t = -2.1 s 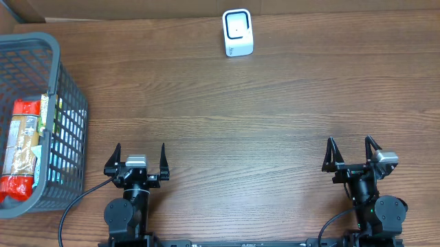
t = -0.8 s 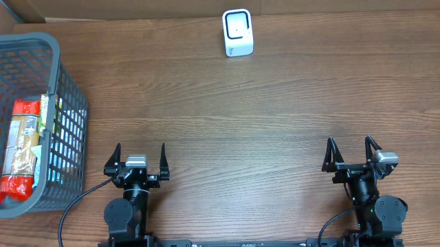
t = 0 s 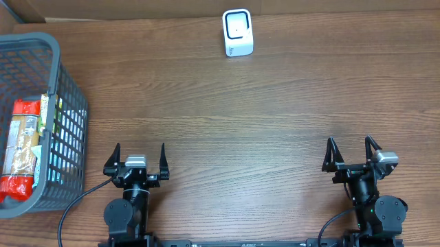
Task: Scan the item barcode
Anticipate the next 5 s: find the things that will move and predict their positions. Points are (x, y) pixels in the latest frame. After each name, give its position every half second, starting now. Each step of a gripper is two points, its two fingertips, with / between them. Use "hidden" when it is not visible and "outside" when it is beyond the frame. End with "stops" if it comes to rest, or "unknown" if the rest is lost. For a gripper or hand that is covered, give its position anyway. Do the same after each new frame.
robot's left gripper: (122, 145)/(160, 145) (123, 144)/(161, 145) (122, 142)/(160, 142) (121, 142)/(158, 141) (118, 114)/(158, 116) (111, 85)/(153, 88) (124, 96)/(163, 99) (122, 97)/(160, 95) (35, 61)/(78, 41) outside/(6, 88) outside/(22, 96)

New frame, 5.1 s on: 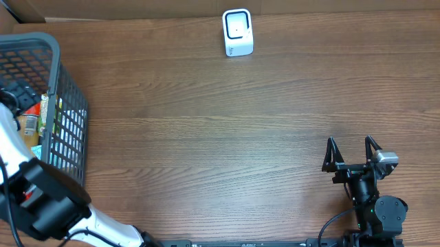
green snack packet: (50, 115) (50, 115) (50, 115) (50, 115) (66, 109) (106, 91) (143, 90) (175, 114) (195, 128) stops
robot's left gripper: (6, 114)/(31, 95) (36, 110)/(59, 98) (41, 116)/(62, 106) (46, 123)/(63, 114) (45, 117)/(45, 117) (37, 76)/(38, 75) (156, 98)/(157, 98) (186, 122)/(188, 121) (185, 77)/(200, 74) (42, 82)/(56, 69) (20, 151)/(29, 132)

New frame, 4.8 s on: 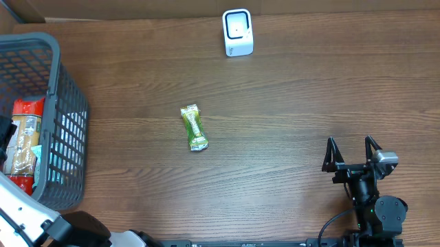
white tube with gold cap: (65, 142) (65, 142) (64, 142) (48, 131) (32, 99) (89, 72) (200, 68) (218, 60) (211, 60) stops
robot's left gripper: (7, 145)/(13, 131) (36, 151)/(49, 131) (64, 139)/(78, 125) (70, 131)/(70, 131) outside (109, 40)/(109, 40) (220, 69)/(220, 69) (227, 85)/(228, 85) (207, 74)/(230, 67) (197, 58)/(222, 45) (207, 73)/(212, 69)

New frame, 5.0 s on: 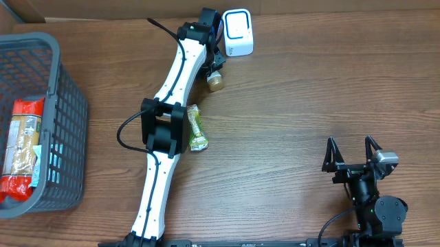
white tube with gold cap: (211, 62) (206, 67) (227, 101) (219, 117) stops
teal packet: (45, 165) (45, 165) (45, 165) (45, 165) hidden (45, 165) (45, 165) (45, 165) (45, 165) (22, 130) (18, 106)
robot's left gripper: (207, 73)/(212, 69) (204, 72)/(205, 72) (231, 106)/(232, 106) (210, 125)/(231, 123) (164, 67)/(194, 59) (4, 143)/(24, 112) (32, 165)/(49, 140) (39, 170)/(61, 153) (47, 163)/(48, 162) (24, 137)/(24, 137) (16, 76)/(16, 76)

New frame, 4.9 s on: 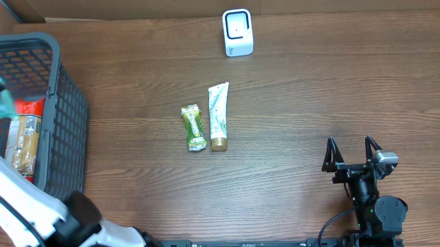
teal packet: (3, 103) (80, 116) (158, 129) (173, 132) stops
spaghetti pack with red ends: (21, 150) (21, 150) (21, 150) (21, 150) (21, 150) (21, 150) (21, 150) (23, 150) (30, 147) (18, 107) (39, 77)
robot's left gripper: outside (119, 86)/(119, 86) (168, 130)/(173, 126) (135, 61)/(172, 48) outside/(2, 85) outside/(25, 97) (4, 142)/(40, 129) (4, 149)/(39, 139) (31, 145)/(32, 145) (27, 110)/(28, 110) outside

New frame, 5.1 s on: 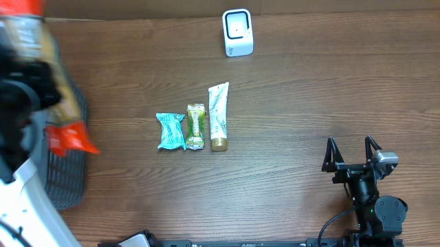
spaghetti pack with red ends: (45, 72) (142, 118) (151, 124) (156, 128) stops
robot's left gripper: (42, 69)/(42, 69) (141, 111)/(142, 111) (146, 118)/(163, 114) (142, 39)/(161, 36) (177, 52)/(216, 55) (181, 56)/(221, 60) (181, 56)/(221, 60) (181, 56)/(221, 60) (181, 56)/(221, 60) (182, 56)/(222, 60) (186, 58)/(206, 58)

